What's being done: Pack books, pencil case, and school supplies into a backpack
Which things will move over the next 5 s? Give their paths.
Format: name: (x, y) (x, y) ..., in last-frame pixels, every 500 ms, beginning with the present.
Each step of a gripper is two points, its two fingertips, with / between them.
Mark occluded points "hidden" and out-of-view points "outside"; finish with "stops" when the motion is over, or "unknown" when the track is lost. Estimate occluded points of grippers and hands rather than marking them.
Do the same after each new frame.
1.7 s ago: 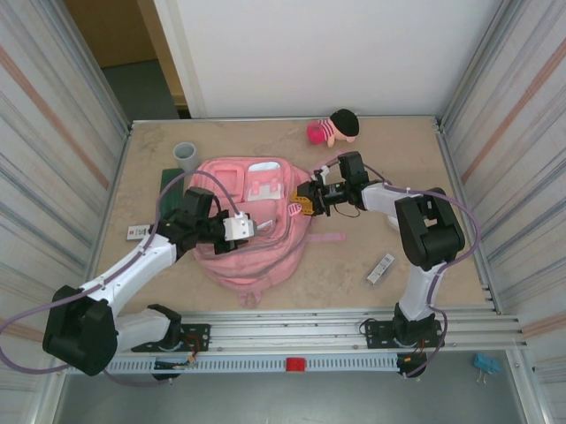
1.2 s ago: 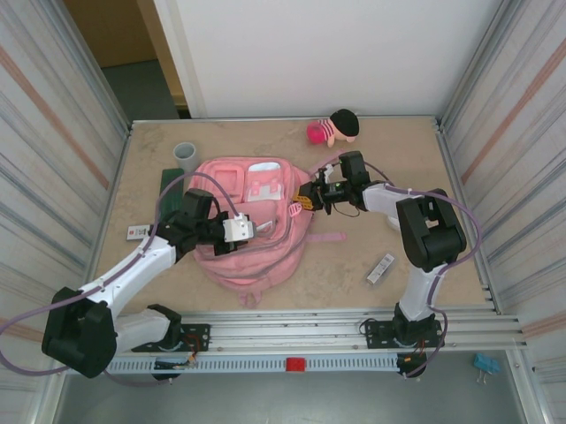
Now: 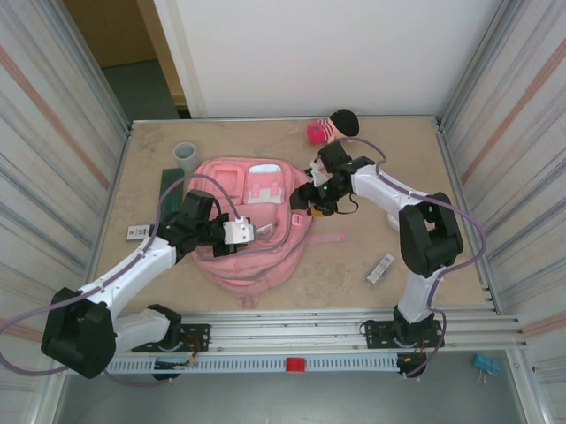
robot's left gripper: (250, 236)/(250, 237) (249, 237)/(249, 238) (248, 238)/(248, 239) (248, 238)/(248, 239) (247, 239)/(247, 240) (246, 238)/(246, 240) (248, 234)/(248, 235) (251, 231)/(251, 232) (251, 230)/(251, 231) (252, 221)/(253, 221) (252, 220)/(252, 221)
robot's right gripper: (291, 210)/(306, 214) (292, 220)/(298, 219) (309, 210)/(310, 210) (295, 215)/(308, 210) (292, 223)/(301, 218) (294, 214)/(295, 214) (295, 215)/(296, 215) (294, 228)/(295, 227) (291, 225)/(293, 225) (286, 225)/(286, 225) (294, 215)/(307, 215)

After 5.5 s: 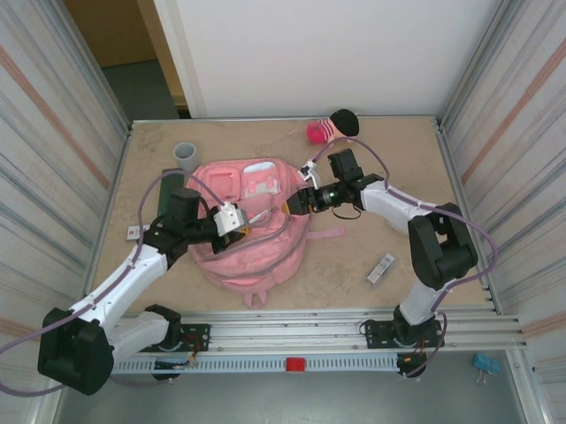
robot's left gripper: (249, 227)/(249, 228) (248, 226)/(248, 227) (248, 224)/(248, 225) (253, 219)/(253, 220) (258, 216)/(259, 217) (256, 224)/(256, 225) (255, 223)/(263, 235) (240, 252)/(255, 252) (253, 247)/(263, 246) (257, 245)/(265, 245) (250, 247)/(251, 247)
robot's right gripper: (282, 210)/(291, 208) (286, 223)/(289, 222) (290, 223)/(291, 223) (282, 234)/(282, 234) (271, 235)/(285, 237) (273, 215)/(280, 223) (272, 218)/(273, 220) (267, 219)/(268, 221) (264, 219)/(266, 221) (265, 220)/(266, 221) (276, 217)/(277, 218)

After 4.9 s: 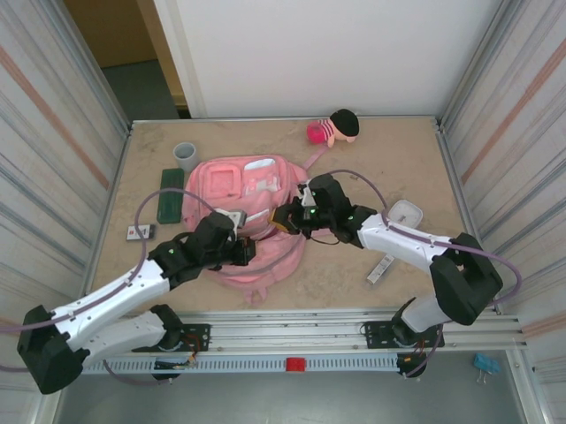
pink backpack: (247, 219) (258, 219) (270, 221) (280, 222) (287, 221) (288, 220) (267, 213) (263, 209) stops
robot's left gripper: (255, 246)/(255, 246) (250, 249)/(251, 249) (251, 245)/(251, 245) (226, 231)/(226, 231) (230, 218)/(230, 218) (218, 195)/(239, 210) (215, 187)/(238, 204) (191, 192)/(219, 196) (162, 203)/(191, 194) (158, 206)/(187, 202) (159, 206)/(179, 203)
robot's right gripper: (270, 220)/(272, 222) (274, 212)/(281, 221) (271, 223)/(272, 224) (294, 199)/(295, 201) (295, 195)/(296, 196) (290, 193)/(291, 195) (268, 188)/(274, 192) (305, 182)/(321, 189) (319, 198)/(336, 204) (311, 200)/(327, 206) (309, 201)/(325, 207)

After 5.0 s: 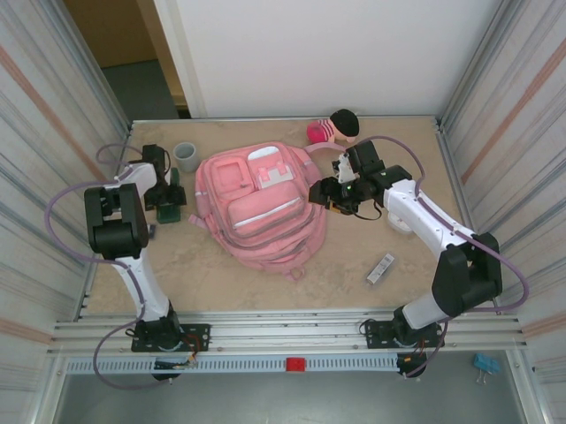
dark green pencil case: (169, 195) (168, 195) (207, 202) (246, 208) (264, 211) (332, 187) (347, 188) (318, 193) (290, 199) (262, 204) (252, 206)
robot's left gripper: (159, 206)/(179, 203) (159, 207)/(180, 205) (223, 197)/(233, 217) (240, 204)/(245, 227) (245, 206)/(250, 230) (266, 214)/(271, 239) (269, 220)/(270, 225) (266, 185)/(267, 186) (268, 184)/(269, 184) (271, 179)/(272, 179) (270, 177)/(271, 178)
robot's right gripper: (309, 201)/(325, 207) (304, 196)/(318, 203) (296, 187)/(305, 194) (276, 201)/(285, 205) (281, 204)/(285, 206) (354, 188)/(357, 193) (370, 190)/(373, 196) (357, 207)/(359, 213) (305, 208)/(308, 214) (273, 205)/(276, 211) (257, 200)/(262, 210)

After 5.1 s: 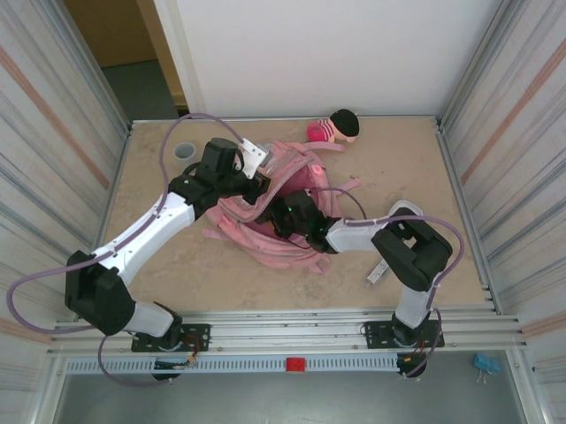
small white and black box: hidden hidden (141, 232) (141, 232) (141, 232) (165, 239) (183, 244) stops
robot's left gripper: (269, 179)/(270, 179) (262, 186)/(265, 188) (240, 199)/(261, 205) (157, 228)/(176, 207) (145, 226)/(165, 206) (166, 230)/(185, 211) (183, 243)/(201, 221) (176, 250)/(186, 229) (174, 247)/(184, 227) (176, 252)/(186, 232) (178, 250)/(186, 234)
robot's right gripper: (259, 206)/(266, 219) (298, 205)/(308, 220) (331, 197)/(344, 209) (311, 201)/(326, 210) (306, 204)/(321, 212) (308, 203)/(324, 211) stops

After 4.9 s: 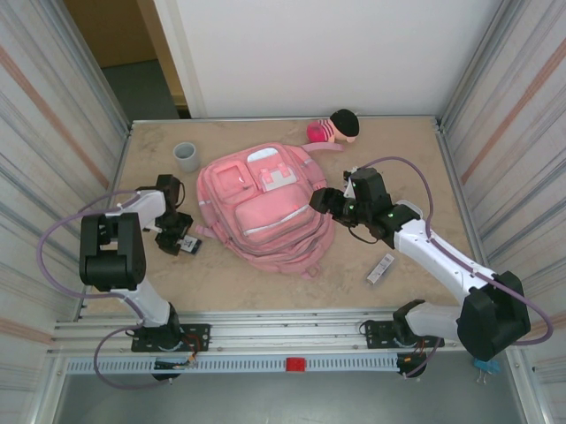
small white and black box: (187, 244) (189, 247) (196, 247) (216, 235) (224, 229) (247, 219) (318, 187) (341, 197) (351, 205) (326, 212) (294, 216)
robot's left gripper: (178, 250)/(186, 234) (178, 250)/(185, 235) (188, 249)/(194, 233) (211, 241)/(216, 223) (221, 236)/(224, 218) (221, 234)/(229, 208) (238, 203)/(263, 203) (274, 207)/(291, 232) (283, 218)/(290, 228) (280, 185)/(282, 186) (279, 183)/(281, 184)
robot's right gripper: (311, 201)/(327, 210) (308, 201)/(324, 209) (291, 206)/(307, 211) (245, 225)/(259, 225) (234, 231)/(240, 232) (247, 227)/(249, 227) (334, 192)/(336, 193) (357, 203)/(358, 205) (356, 210)/(358, 211) (339, 217)/(340, 219) (293, 217)/(294, 219)

